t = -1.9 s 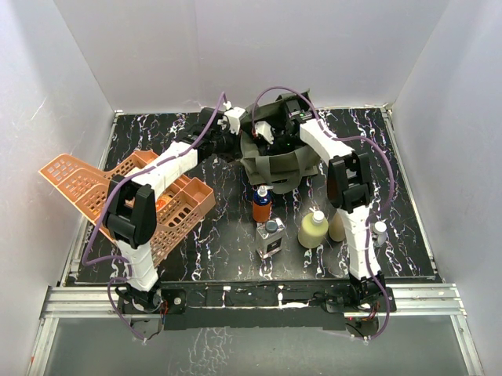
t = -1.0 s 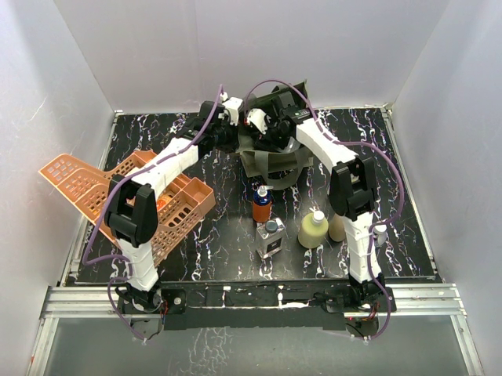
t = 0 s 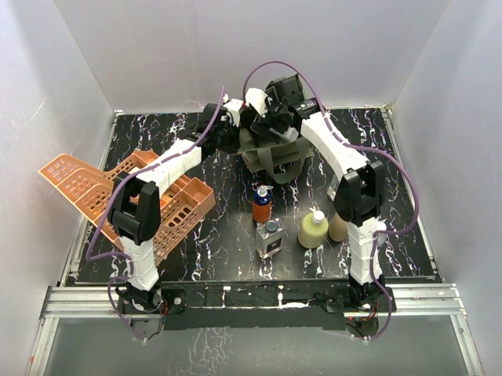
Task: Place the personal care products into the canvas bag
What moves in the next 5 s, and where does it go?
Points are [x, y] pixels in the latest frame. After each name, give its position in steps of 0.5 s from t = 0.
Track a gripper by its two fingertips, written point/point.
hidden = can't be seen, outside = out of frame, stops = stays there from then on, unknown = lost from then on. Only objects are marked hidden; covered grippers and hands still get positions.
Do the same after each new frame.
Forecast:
olive green canvas bag: [275, 130] [275, 131] [274, 127] [274, 123] [273, 122] [272, 121] [272, 120] [271, 120] [273, 120] stops
white bottle with dark cap: [282, 131] [283, 125] [290, 123] [296, 122] [279, 97] [269, 93] [263, 93] [258, 86] [264, 93] [273, 101] [284, 106]
robot's left gripper: [239, 146]/[240, 146] [239, 145]/[241, 146] [240, 122]/[260, 126] [243, 98]/[259, 95] [250, 83]/[260, 72] [261, 86]/[267, 76] [264, 85]/[267, 80] [261, 78]/[264, 75] [257, 71]/[262, 70] [269, 88]/[276, 92] [287, 97]/[294, 105]
robot's right gripper: [269, 135]/[278, 115] [271, 127]/[281, 106] [283, 116]/[298, 95] [282, 116]/[299, 96] [270, 99]/[289, 77] [263, 100]/[281, 78] [257, 103]/[275, 82] [258, 104]/[280, 80] [268, 108]/[293, 84] [296, 105]/[325, 88] [302, 108]/[328, 102]

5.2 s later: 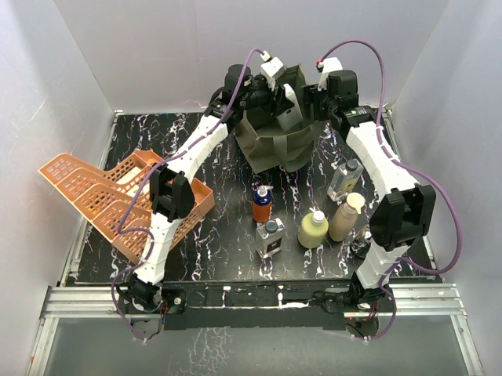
olive green canvas bag: [277, 121] [276, 122] [279, 126] [285, 130] [290, 134] stops
white bottle with dark cap: [288, 107] [285, 105] [286, 107] [292, 116] [297, 122] [293, 125] [292, 127] [291, 136] stops
robot's left gripper: [286, 95]/[294, 103] [285, 93]/[292, 102] [287, 95]/[293, 104] [294, 111]/[299, 120] [299, 110]/[305, 119] [297, 114]/[302, 124] [297, 115]/[302, 125] [294, 125]/[300, 134] [291, 130]/[298, 138] [293, 132]/[299, 139] [294, 131]/[302, 141]
robot's right gripper: [305, 110]/[327, 106] [314, 108]/[316, 108] [315, 117]/[316, 117] [328, 124]/[329, 123] [327, 131]/[328, 130] [321, 135]/[322, 134] stops

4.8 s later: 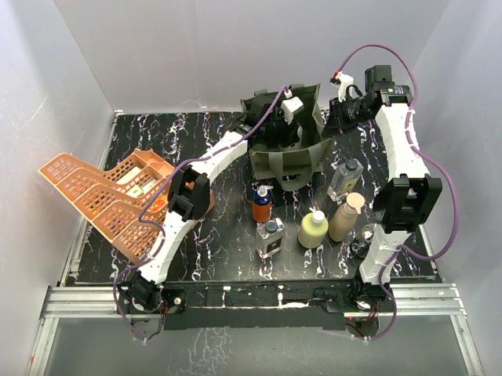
tan pump bottle: [345, 218] [345, 218] [345, 218] [345, 218] [345, 218] [345, 218] [345, 218] [346, 217] [347, 187] [347, 140] [324, 117]
robot's left gripper: [293, 132]/[300, 140] [294, 130]/[303, 142] [293, 121]/[306, 139] [292, 87]/[307, 111] [281, 91]/[297, 115] [273, 92]/[291, 116] [273, 97]/[291, 121] [274, 97]/[291, 121] [276, 105]/[291, 129] [278, 113]/[292, 137] [280, 129]/[290, 152]
robot's right gripper: [322, 134]/[324, 134] [322, 135]/[324, 135] [323, 134]/[327, 133] [323, 123]/[345, 112] [346, 155]/[374, 140] [346, 193]/[368, 172] [345, 210]/[362, 194] [348, 209]/[358, 199] [350, 178]/[363, 168] [353, 116]/[368, 106] [324, 94]/[339, 83]

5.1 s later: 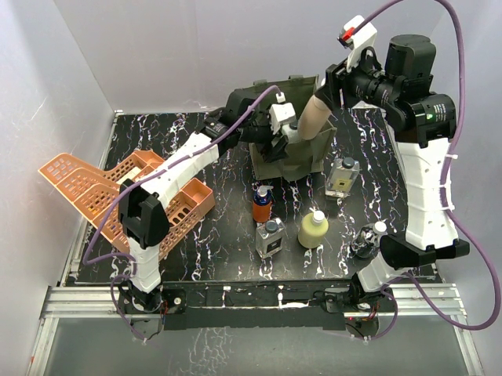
tan pump bottle: [316, 113] [314, 100] [293, 108] [277, 114] [273, 119] [270, 126] hidden hidden [269, 128] stops
robot's left gripper: [282, 137]/[289, 156] [286, 154]/[287, 157] [285, 162]/[285, 164] [282, 164]/[282, 165] [282, 163]/[282, 165] [282, 163]/[282, 165] [282, 163]/[282, 164] [282, 161]/[282, 163] [282, 161]/[282, 162] [283, 159]/[283, 160] [284, 155]/[284, 157]
robot's right gripper: [318, 89]/[333, 78] [313, 73]/[329, 63] [286, 89]/[299, 81] [273, 94]/[285, 85] [263, 102]/[274, 93] [263, 112]/[272, 103] [260, 120]/[269, 111] [260, 121]/[268, 112] [259, 113]/[274, 97] [287, 85]/[309, 69] [330, 133]/[354, 115]

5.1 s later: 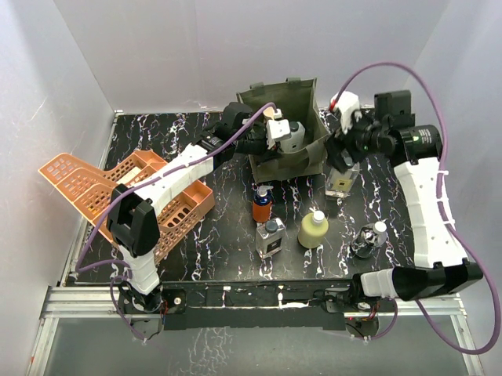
white bottle with dark cap: [292, 140] [291, 140] [291, 140] [291, 140] [292, 140] [292, 141] [292, 143] [293, 145] [292, 147] [292, 151] [290, 151]
yellow-green pump bottle: [313, 229] [313, 229] [313, 229] [315, 218] [320, 192] [312, 170] [300, 151] [288, 131] [278, 136] [275, 141] [275, 142]
robot's left gripper: [284, 155]/[285, 157] [284, 158]/[285, 159] [284, 157]/[285, 158] [284, 157]/[285, 158] [284, 157]/[285, 159] [285, 157]/[286, 159] [284, 165]/[284, 167] [280, 172]/[280, 173] [281, 170]/[281, 171] [280, 169]/[281, 171] [281, 164]/[281, 165]
robot's right gripper: [326, 162]/[346, 142] [316, 226]/[323, 204] [313, 226]/[319, 210] [315, 221]/[318, 214] [324, 196]/[329, 188] [320, 133]/[327, 125] [303, 110]/[311, 103] [284, 122]/[291, 116] [273, 140]/[278, 134] [264, 141]/[269, 135] [262, 138]/[268, 132]

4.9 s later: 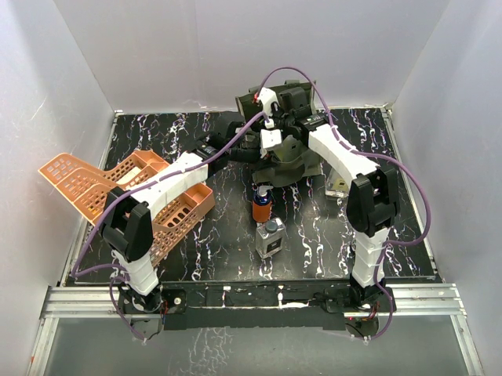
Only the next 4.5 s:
robot's right gripper: [262, 138]/[268, 132] [265, 140]/[270, 135] [264, 145]/[270, 139] [264, 143]/[269, 138] [263, 147]/[268, 141] [257, 131]/[267, 118] [284, 123]/[297, 111] [331, 128]/[349, 114] [358, 194]/[376, 182] [364, 226]/[380, 216]

